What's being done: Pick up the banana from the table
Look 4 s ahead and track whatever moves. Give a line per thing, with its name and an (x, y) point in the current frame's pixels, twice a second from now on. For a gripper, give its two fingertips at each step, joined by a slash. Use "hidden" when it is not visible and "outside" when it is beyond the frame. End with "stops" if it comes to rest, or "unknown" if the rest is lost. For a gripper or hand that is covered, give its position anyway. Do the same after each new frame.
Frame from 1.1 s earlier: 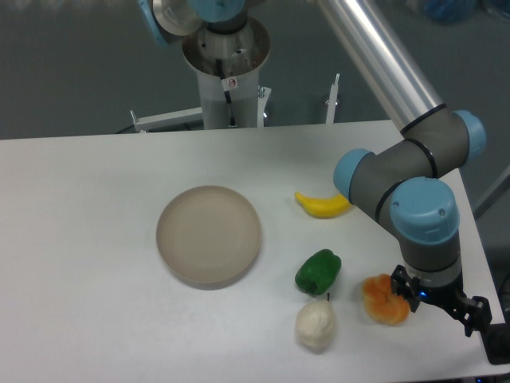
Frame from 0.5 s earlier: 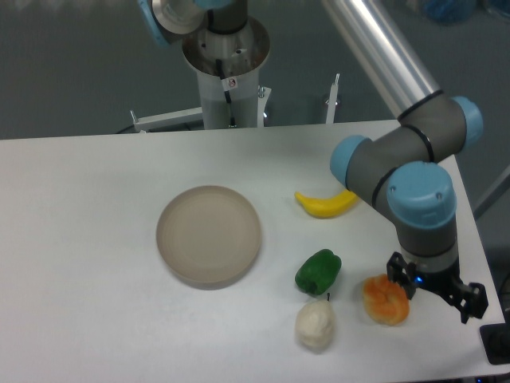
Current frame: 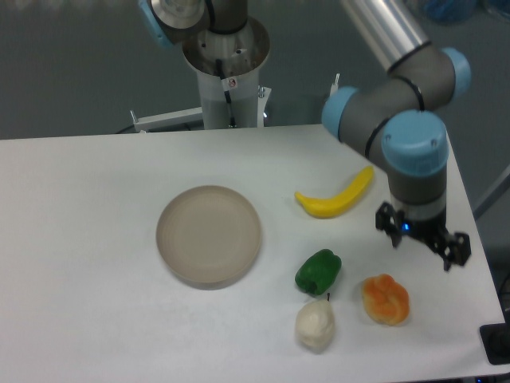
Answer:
yellow banana: (337, 199) (337, 199) (337, 199) (337, 199) (337, 199) (339, 200) (342, 202) (346, 205) (358, 222)
gripper: (447, 267)/(399, 245) (416, 210)/(378, 186) (373, 197)/(342, 171) (365, 198)/(334, 174) (365, 203)/(335, 179) (360, 199)/(341, 185) (359, 197)/(347, 188) (366, 199)/(355, 192) (384, 218)/(372, 210)

